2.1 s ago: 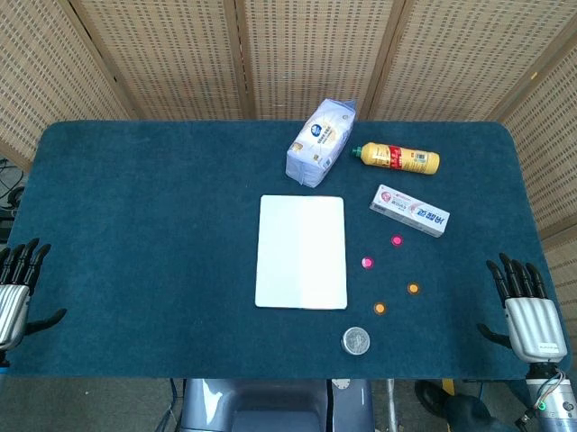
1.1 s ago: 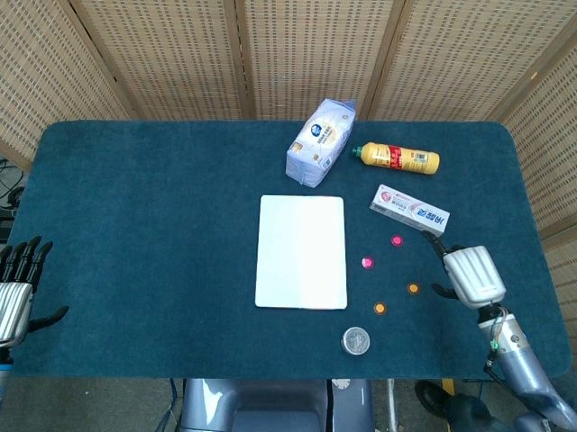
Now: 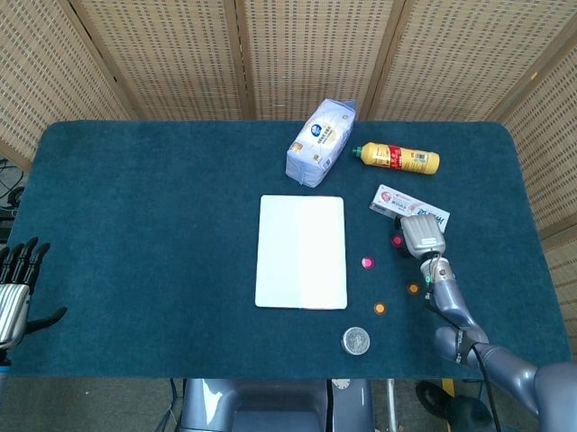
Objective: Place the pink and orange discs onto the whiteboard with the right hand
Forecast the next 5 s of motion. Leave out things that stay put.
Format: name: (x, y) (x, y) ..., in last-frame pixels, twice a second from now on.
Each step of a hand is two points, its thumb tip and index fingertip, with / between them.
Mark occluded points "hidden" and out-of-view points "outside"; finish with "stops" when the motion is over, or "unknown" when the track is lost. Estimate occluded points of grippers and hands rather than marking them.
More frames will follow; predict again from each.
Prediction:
pink disc: (397, 240) (396, 242) (389, 243) (346, 234) (304, 237) (297, 241) stops
right robot hand: (398, 248)/(397, 230) (397, 249)/(396, 235) (389, 249)/(388, 236) (347, 242)/(346, 228) (313, 244)/(309, 220) (343, 262)/(338, 234) (365, 271)/(361, 248) (366, 272)/(363, 253) (365, 271)/(362, 255) (366, 271)/(364, 257) (362, 267)/(357, 252)

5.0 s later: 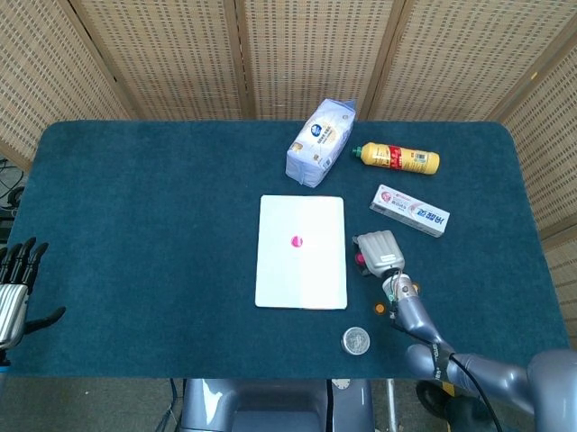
pink disc: (360, 259) (336, 241) (331, 239) (331, 239) (331, 239) (331, 239) (331, 239) (331, 239) (331, 239) hidden (331, 239)
orange disc: (413, 288) (413, 288) hidden hidden (413, 288) (413, 288) (413, 288) (409, 286) (373, 271) (312, 256) (293, 262)
right robot hand: (362, 267)/(357, 252) (334, 249)/(331, 233) (360, 258)/(353, 233) (391, 280)/(383, 253) (406, 294)/(401, 272) (411, 297)/(408, 278) (413, 296)/(410, 281) (409, 293)/(407, 279) (374, 279)/(372, 264) (314, 265)/(309, 243) (312, 276)/(301, 236)

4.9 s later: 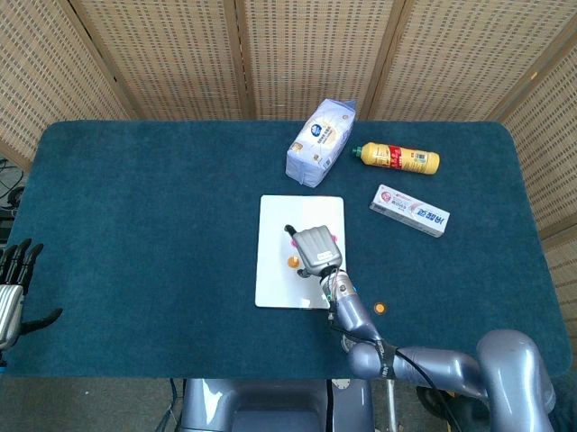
orange disc: (380, 308) (380, 308) (380, 308) (380, 308) (380, 308) (380, 308) (380, 309) (376, 304) (342, 271) (320, 264) (323, 261)
right robot hand: (298, 272)/(287, 228) (365, 292)/(359, 270) (385, 308)/(380, 288) (382, 315)/(376, 297) (378, 317)/(372, 298) (378, 318)/(371, 300) (379, 316)/(375, 301) (375, 312)/(371, 298) (339, 280)/(336, 265) (317, 272)/(315, 257) (320, 269)/(318, 256)

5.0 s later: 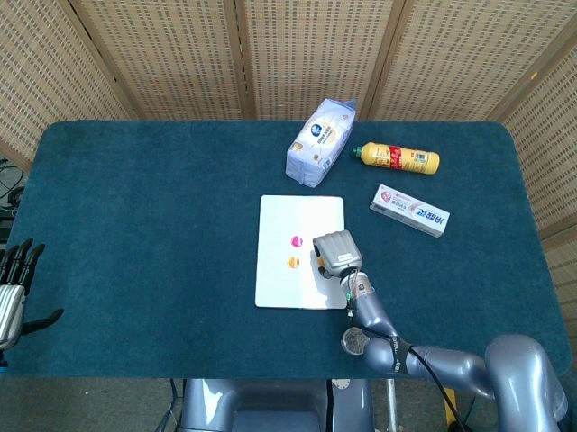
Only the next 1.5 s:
right robot hand: (320, 269)/(318, 256) (324, 263)/(318, 238) (390, 274)/(391, 229) (455, 287)/(465, 227)

